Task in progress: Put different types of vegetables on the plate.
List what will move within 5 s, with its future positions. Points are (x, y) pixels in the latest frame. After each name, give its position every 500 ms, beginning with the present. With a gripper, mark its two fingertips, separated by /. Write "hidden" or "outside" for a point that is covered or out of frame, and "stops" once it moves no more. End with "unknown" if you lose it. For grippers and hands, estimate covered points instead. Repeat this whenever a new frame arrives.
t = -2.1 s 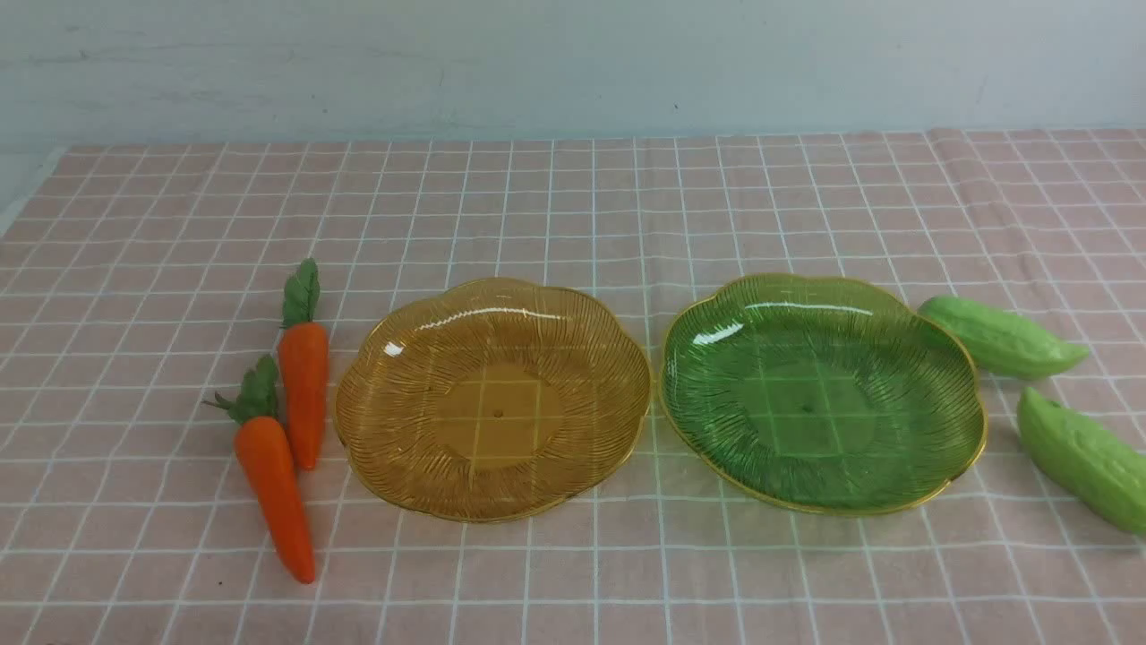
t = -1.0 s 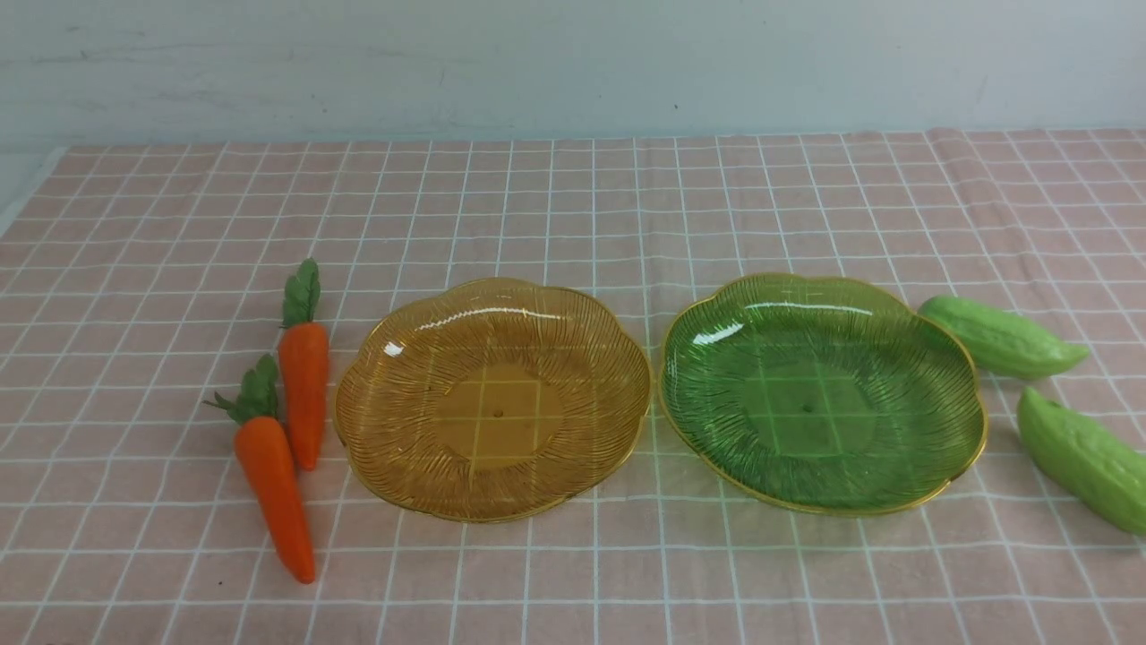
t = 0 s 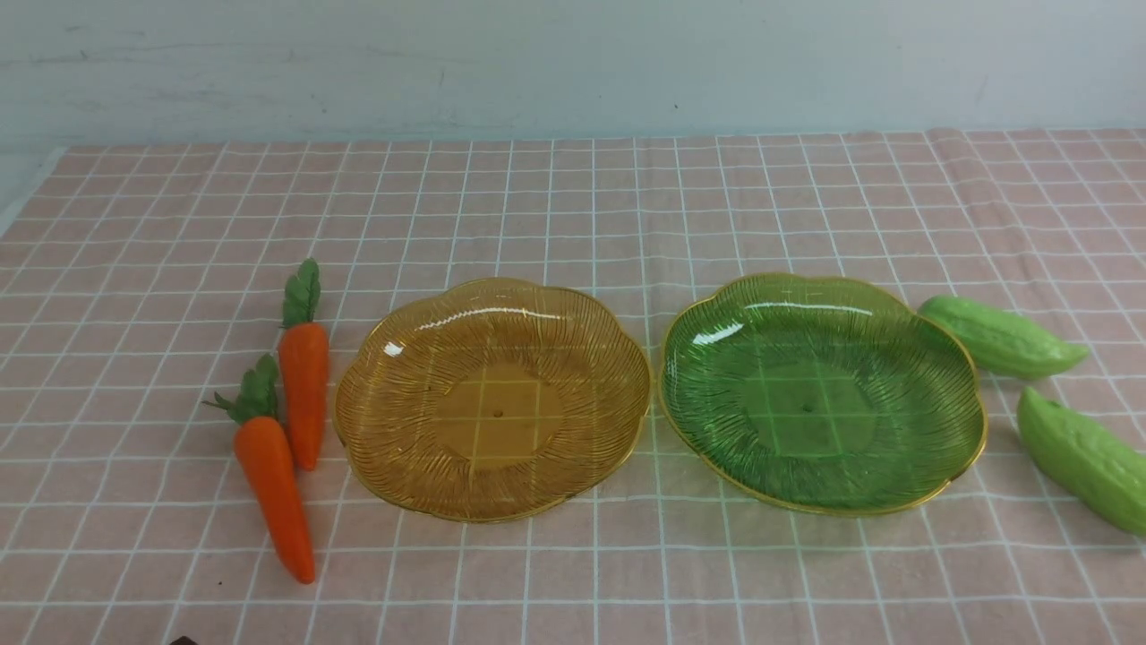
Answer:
green toy gourd: (1087, 460) (1087, 460) (1087, 460) (1087, 460) (1055, 429) (961, 368) (806, 379) (770, 380) stops
green toy gourd: (1001, 337) (1001, 337) (1001, 337) (1001, 337) (1001, 337) (1001, 337) (1001, 337) (999, 337) (995, 331) (999, 296) (1017, 228)
robot's right gripper: outside outside (1114, 460)/outside (1067, 491)/(1142, 463) (902, 347)/(958, 347) (809, 331)/(893, 322) (1002, 307)/(1087, 359) (971, 315)/(1019, 383) (979, 306)/(1014, 368) (1006, 316)/(1030, 349) (1009, 137)/(1049, 162)

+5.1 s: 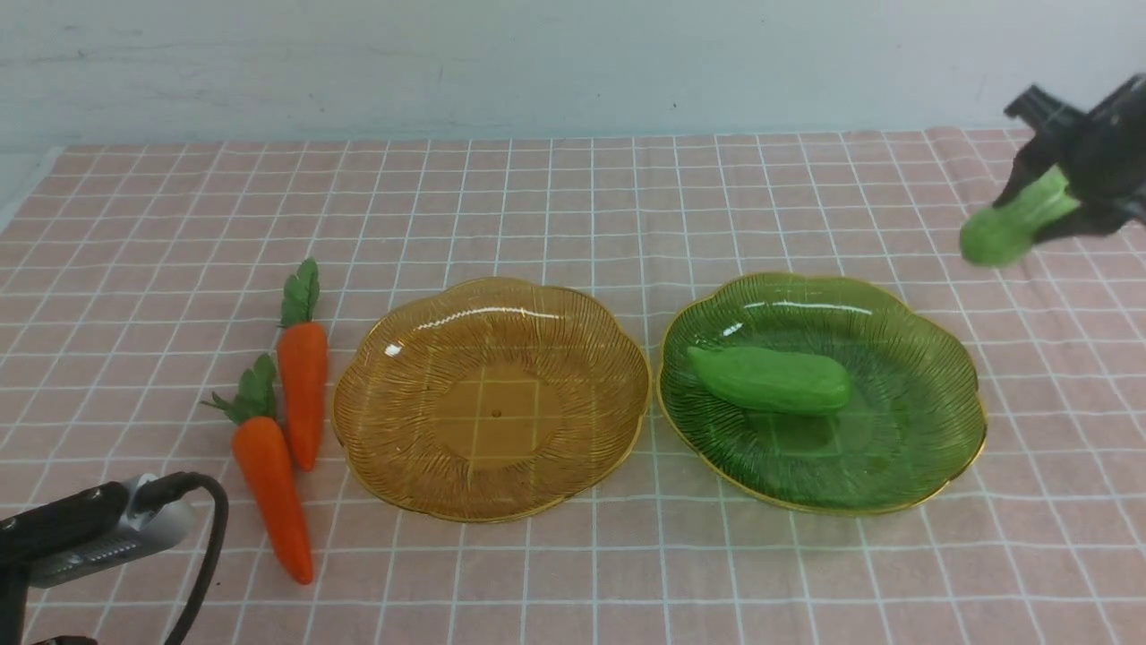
orange toy carrot: (270, 473) (270, 473) (270, 473) (270, 473) (270, 473) (270, 476) (252, 490) (320, 391) (423, 367) (455, 400) (455, 400)
orange toy carrot: (303, 367) (303, 367) (303, 367) (303, 367) (303, 367) (303, 367) (303, 367) (303, 367) (303, 367) (303, 367) (301, 331)
green toy gourd: (1021, 215) (999, 161) (946, 241) (893, 321) (853, 373) (842, 378) stops
robot's left gripper: outside outside (142, 595)/(206, 574) (141, 523)/(223, 494) (230, 505)/(300, 480) (256, 523)/(283, 516) (297, 388)/(320, 383) (391, 364)/(459, 362) (245, 328)/(322, 317) (278, 375)/(341, 366) (274, 331)/(306, 327)
robot's right gripper: (1004, 144)/(1046, 165) (774, 326)/(813, 324) (832, 347)/(917, 331) (810, 313)/(896, 310) (819, 326)/(892, 322) (819, 327)/(892, 324) (827, 328)/(899, 322) (823, 328)/(895, 322) (819, 339)/(890, 333) (814, 354)/(884, 349) (820, 355)/(890, 347)

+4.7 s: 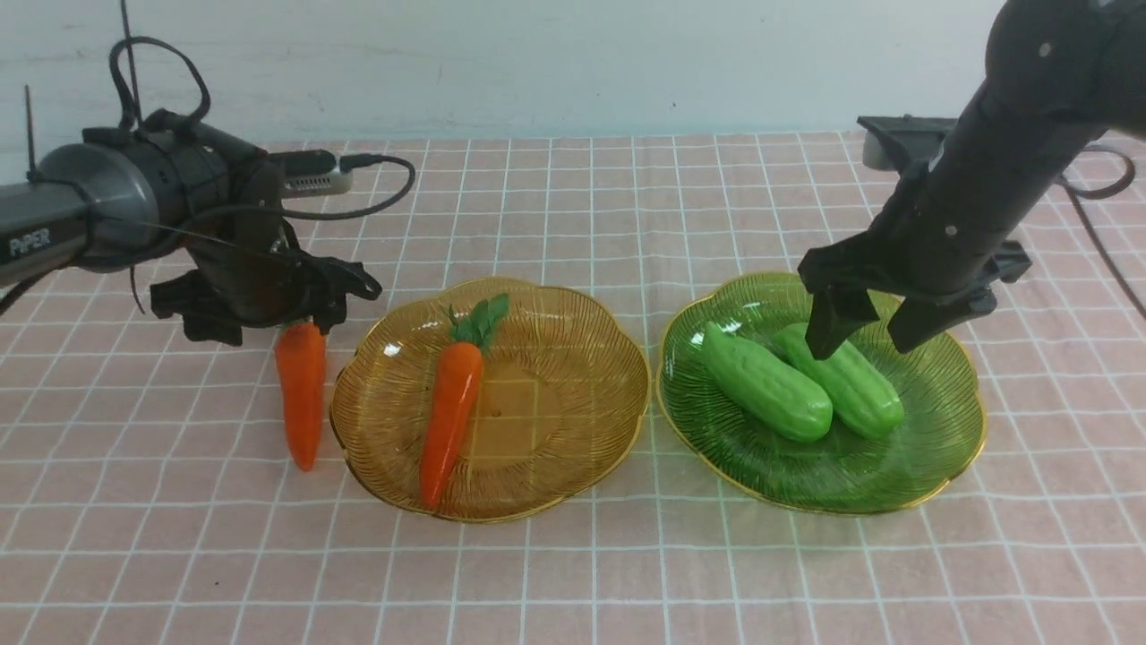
orange toy carrot: (303, 367) (300, 307) (378, 314) (499, 388) (505, 403) stops
robot's left gripper: (289, 378)/(325, 373) (347, 265)/(380, 262) (493, 370)/(546, 372) (506, 327)/(518, 328) (512, 283)/(512, 283) (500, 262)/(500, 262) (481, 245)/(481, 245) (404, 84)/(404, 84) (225, 267)/(225, 267) (238, 418)/(238, 418) (249, 577)/(249, 577)
robot's right gripper: (814, 354)/(885, 349) (822, 355)/(885, 346) (1056, 284)/(1063, 282) outside outside outside outside outside stops

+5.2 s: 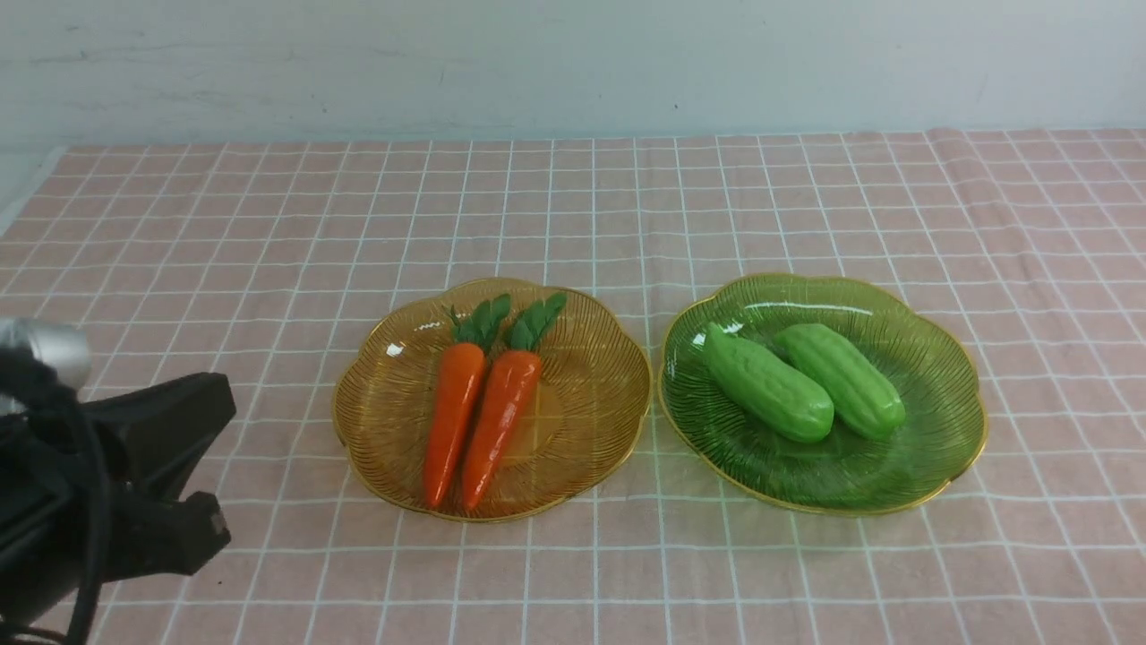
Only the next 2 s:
robot's left gripper: (190, 590)/(190, 590) outside outside stops

